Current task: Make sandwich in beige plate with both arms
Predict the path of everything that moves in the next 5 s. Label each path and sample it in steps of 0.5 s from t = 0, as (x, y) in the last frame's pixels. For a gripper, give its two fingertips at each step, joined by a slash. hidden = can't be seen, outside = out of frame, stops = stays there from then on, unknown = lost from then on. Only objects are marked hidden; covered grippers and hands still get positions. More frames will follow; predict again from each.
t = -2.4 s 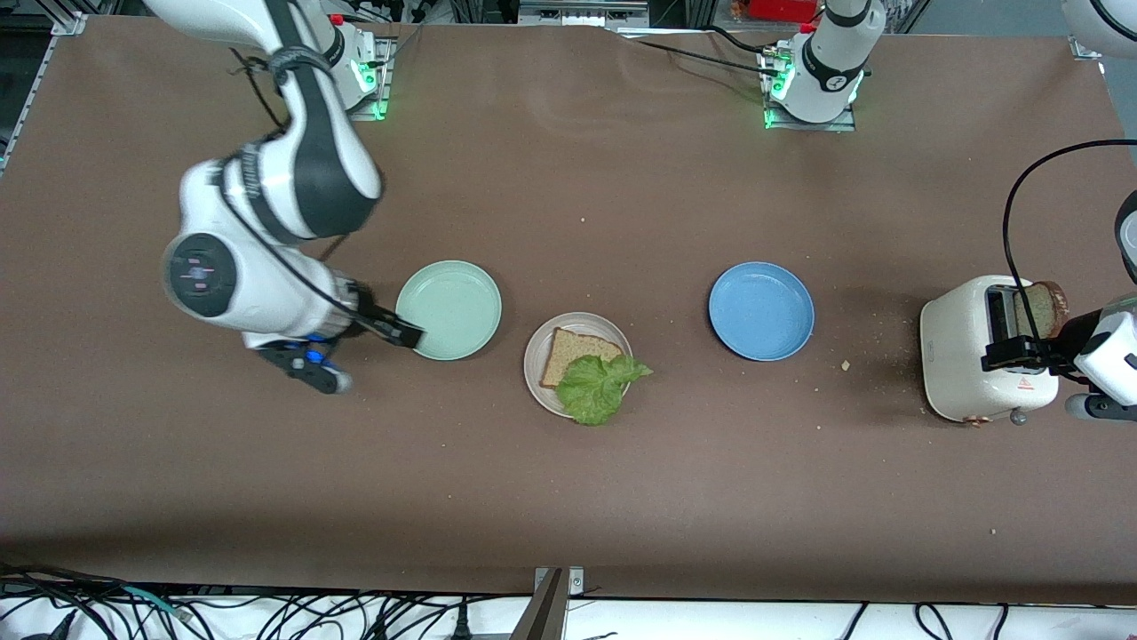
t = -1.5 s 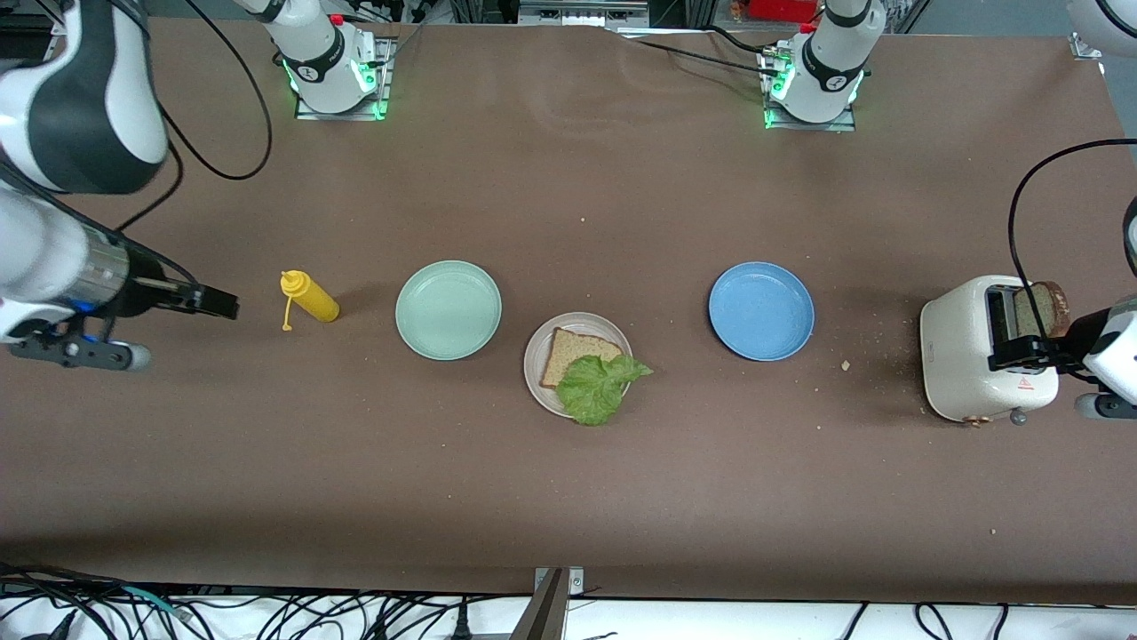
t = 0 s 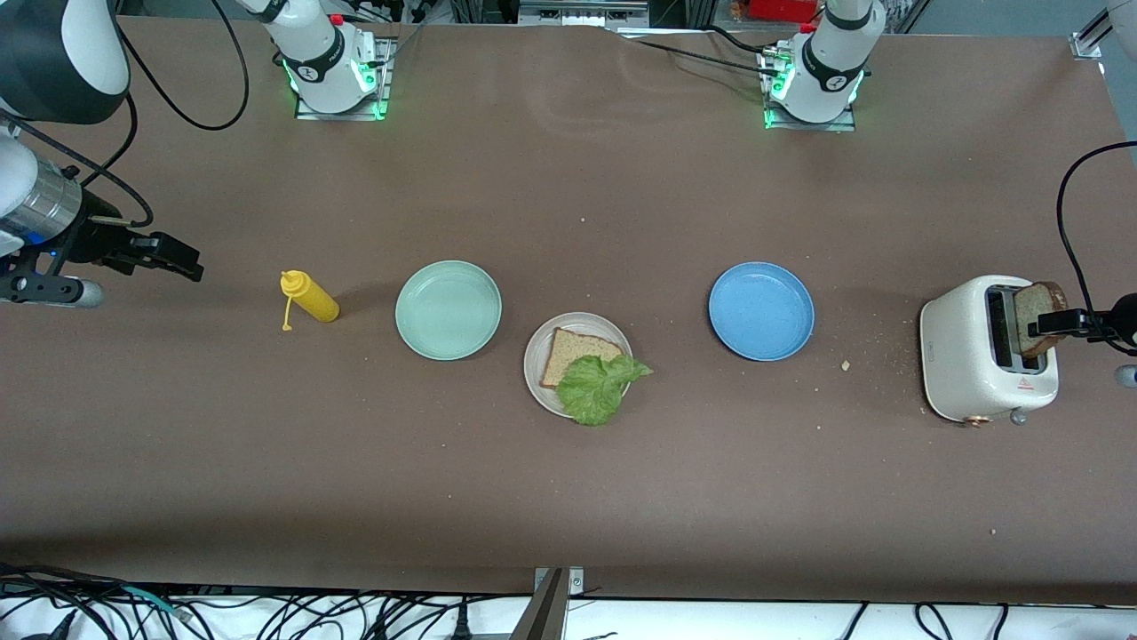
toasted bread slice: (1038, 318) (1039, 316) (1040, 314) (1031, 301) (992, 282) (890, 298) (769, 304) (683, 309) (614, 322) (585, 331) (578, 340)
robot's left gripper: (1032, 330)/(1086, 335) (1034, 321)/(1071, 325) (1059, 313)/(1065, 315) (1067, 295)/(1072, 296) (1028, 274)/(1033, 276) (914, 293)/(917, 295) (793, 303)/(795, 305) (712, 313)/(713, 315) (634, 328)/(635, 329) (607, 333)/(608, 334) (597, 339)/(601, 342)
robot's right gripper: (134, 269)/(196, 275) (135, 266)/(197, 272) (138, 267)/(199, 273) (130, 259)/(191, 266) (116, 262)/(179, 270) (96, 271)/(161, 279) (102, 274)/(166, 283) stops

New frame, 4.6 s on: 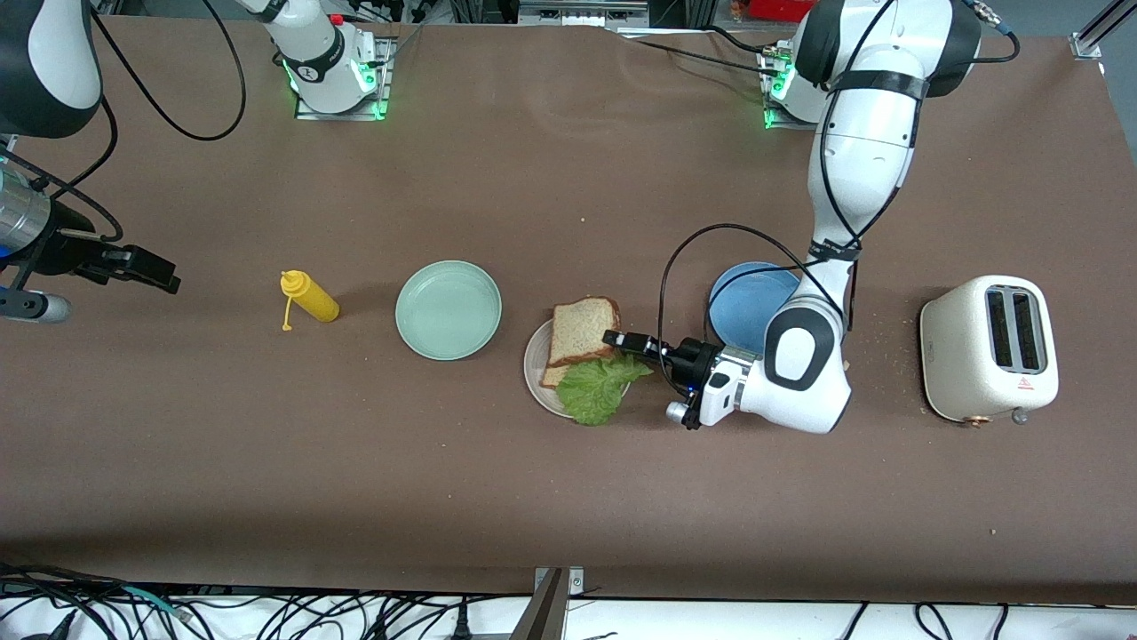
robot's left gripper: (604, 334)/(605, 335) (598, 340)/(603, 343) (611, 350)/(622, 358) (661, 377)/(676, 385) (748, 384)/(783, 390) (814, 361)/(861, 368) (864, 337)/(918, 345) (873, 304)/(928, 314) (890, 281)/(946, 293) (918, 258)/(975, 273) (959, 223)/(1023, 240)

